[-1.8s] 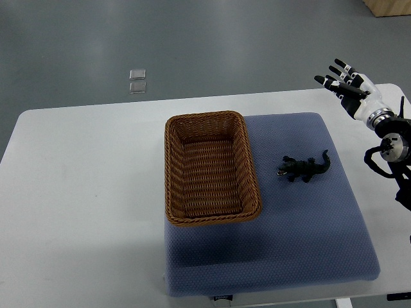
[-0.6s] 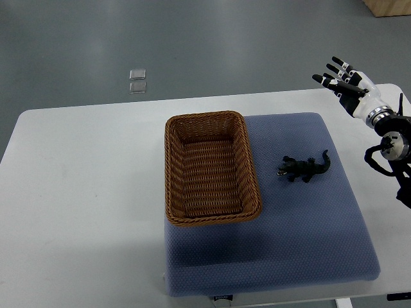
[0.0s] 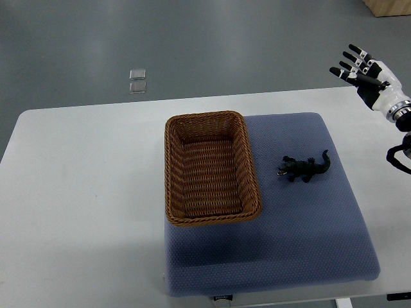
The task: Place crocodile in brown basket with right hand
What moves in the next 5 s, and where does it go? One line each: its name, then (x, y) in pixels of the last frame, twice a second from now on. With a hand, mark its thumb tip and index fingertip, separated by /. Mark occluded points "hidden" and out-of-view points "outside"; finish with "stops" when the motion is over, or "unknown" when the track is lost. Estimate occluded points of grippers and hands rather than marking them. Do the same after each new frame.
white and black robot hand: (332, 71)/(349, 46) (321, 83)/(334, 48) (313, 110)/(313, 67) (315, 151)/(292, 106) (320, 172)/(287, 131) (316, 183)/(284, 142) (311, 183)/(282, 147) (310, 181)/(281, 152) (308, 181)/(280, 156) stops

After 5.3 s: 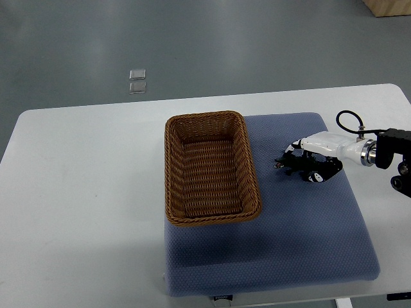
dark toy crocodile: (301, 164) (293, 142) (270, 117) (228, 128) (206, 150) (205, 162) (206, 170) stops
white and black robot hand: (306, 178)/(283, 155) (298, 158)/(276, 134) (275, 133)/(255, 107) (235, 143)/(212, 119) (214, 164)/(186, 145) (214, 175)/(186, 157) (218, 177)/(182, 153) (229, 145)/(195, 110) (251, 117)/(231, 75) (277, 97)/(278, 62) (304, 78)/(324, 49)

